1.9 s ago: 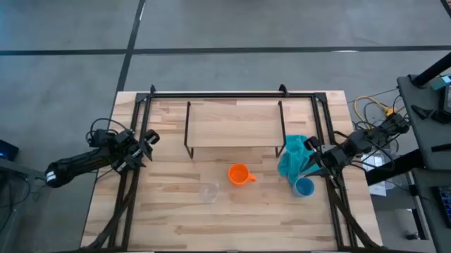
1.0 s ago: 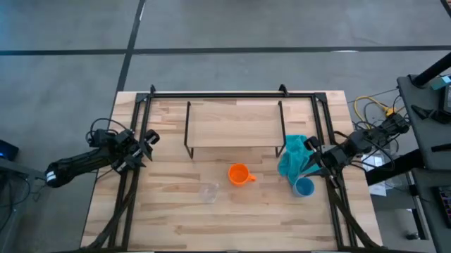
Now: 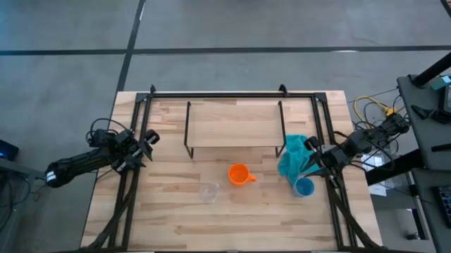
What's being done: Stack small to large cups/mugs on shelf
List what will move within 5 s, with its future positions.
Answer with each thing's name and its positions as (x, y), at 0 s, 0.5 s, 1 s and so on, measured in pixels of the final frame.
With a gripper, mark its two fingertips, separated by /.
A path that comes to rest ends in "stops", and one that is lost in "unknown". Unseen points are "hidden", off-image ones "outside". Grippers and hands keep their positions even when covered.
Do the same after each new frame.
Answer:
robot's left gripper: (156, 161)/(151, 166) (156, 161)/(151, 166) (156, 161)/(151, 166) (157, 159)/(152, 163) (158, 150)/(152, 154) (170, 142)/(164, 145) (175, 147)/(168, 148) (181, 145)/(174, 145) (189, 139)/(182, 140) (194, 139)/(188, 139) (216, 138)/(213, 138)
robot's right gripper: (303, 176)/(301, 173) (303, 176)/(301, 173) (304, 176)/(301, 173) (304, 175)/(302, 172) (309, 163)/(307, 160) (304, 139)/(303, 136) (302, 140)/(301, 137) (290, 144)/(290, 141) (286, 144)/(286, 140) (283, 142)/(283, 138) (277, 146)/(277, 142)

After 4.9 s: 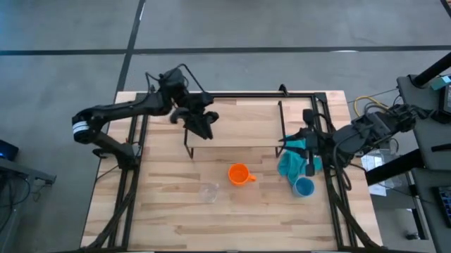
robot's left gripper: (212, 138)/(207, 138) (233, 137)/(232, 136) (211, 128)/(205, 129) (217, 117)/(211, 119) (223, 128)/(218, 128) (225, 124)/(221, 126) (227, 111)/(226, 115) (211, 108)/(211, 113) (212, 109)/(212, 114) (209, 112)/(208, 118) (208, 112)/(208, 118)
robot's right gripper: (278, 146)/(278, 142) (277, 147)/(277, 143) (278, 147)/(278, 143) (277, 147)/(277, 143) (278, 147)/(278, 143) (281, 147)/(281, 144) (281, 147)/(281, 144) (295, 150)/(295, 147) (303, 168)/(303, 165) (304, 178)/(305, 175) (303, 182)/(303, 179)

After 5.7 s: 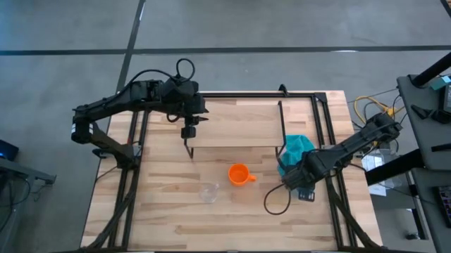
blue plastic cup: (303, 187) (303, 187) (303, 187) (303, 187) (303, 187) (303, 187) (303, 187) (302, 188) (301, 188) (284, 169) (273, 144)
robot's left gripper: (208, 112)/(208, 118) (208, 112)/(208, 118) (208, 112)/(208, 118) (208, 112)/(208, 118) (208, 112)/(208, 118) (208, 112)/(208, 118) (208, 112)/(208, 118) (208, 112)/(208, 118) (208, 112)/(208, 118) (206, 109)/(206, 115) (201, 100)/(202, 106)
robot's right gripper: (305, 183)/(305, 180) (304, 183)/(304, 180) (304, 183)/(304, 180) (302, 182)/(302, 182) (298, 184)/(298, 184) (299, 182)/(299, 181) (304, 183)/(304, 177) (303, 184)/(303, 177) (304, 181)/(304, 181) (293, 163)/(293, 163) (280, 115)/(280, 115)

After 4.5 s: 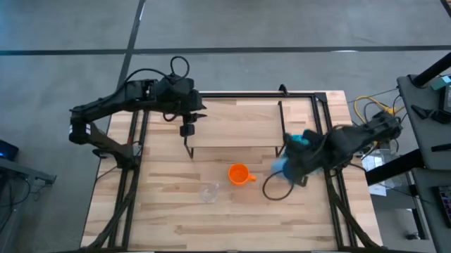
blue plastic cup: (283, 168) (272, 142) (261, 117) (263, 117) (266, 120) (270, 120) (274, 123) stops
robot's left gripper: (206, 109)/(206, 114) (201, 100)/(202, 106) (200, 101)/(201, 107) (197, 103)/(198, 108) (198, 103)/(199, 109) (199, 103)/(200, 109) (199, 102)/(200, 108) (200, 102)/(201, 107) (201, 103)/(202, 109) (207, 109)/(208, 114) (219, 141)/(220, 146)
robot's right gripper: (291, 160)/(291, 160) (279, 114)/(279, 114) (267, 106)/(267, 106) (271, 108)/(271, 108) (273, 113)/(273, 113) (276, 111)/(276, 111) (279, 115)/(279, 115) (280, 114)/(281, 111) (275, 110)/(277, 104) (269, 107)/(272, 102) (265, 123)/(266, 116)

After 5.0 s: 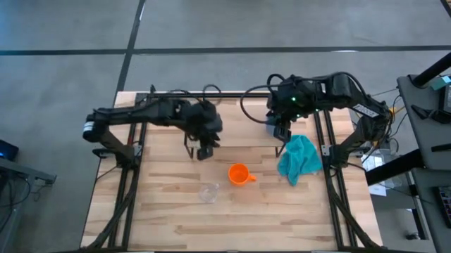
orange mug: (241, 174) (241, 174) (241, 174) (241, 174) (241, 174) (241, 174) (241, 174) (241, 174) (242, 172) (243, 168) (241, 155)
robot's left gripper: (219, 141)/(220, 146) (229, 157)/(230, 161) (234, 160)/(235, 164) (234, 167)/(236, 171) (229, 171)/(231, 175) (237, 179)/(237, 184) (237, 179)/(236, 183) (238, 178)/(236, 183) (237, 180)/(236, 184) (233, 178)/(233, 178) (236, 149)/(236, 149)

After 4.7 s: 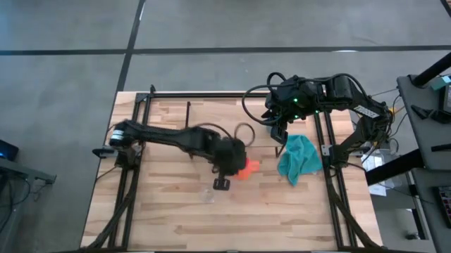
orange mug: (243, 167) (240, 147) (236, 127) (235, 120) stops
robot's left gripper: (238, 172)/(238, 172) (233, 139)/(233, 139) (232, 128)/(232, 128) (234, 128)/(234, 128) (236, 123)/(236, 127) (233, 113)/(233, 119) (197, 92)/(198, 98) (189, 91)/(191, 97) (175, 84)/(177, 90) (174, 83)/(176, 89) (171, 75)/(173, 81)
robot's right gripper: (260, 122)/(261, 118) (260, 122)/(261, 118) (260, 122)/(261, 118) (260, 122)/(261, 118) (260, 124)/(261, 118) (260, 124)/(261, 118) (249, 146)/(248, 140) (227, 160)/(225, 156) (219, 185)/(217, 182) (215, 198)/(211, 191) (218, 201)/(213, 194)

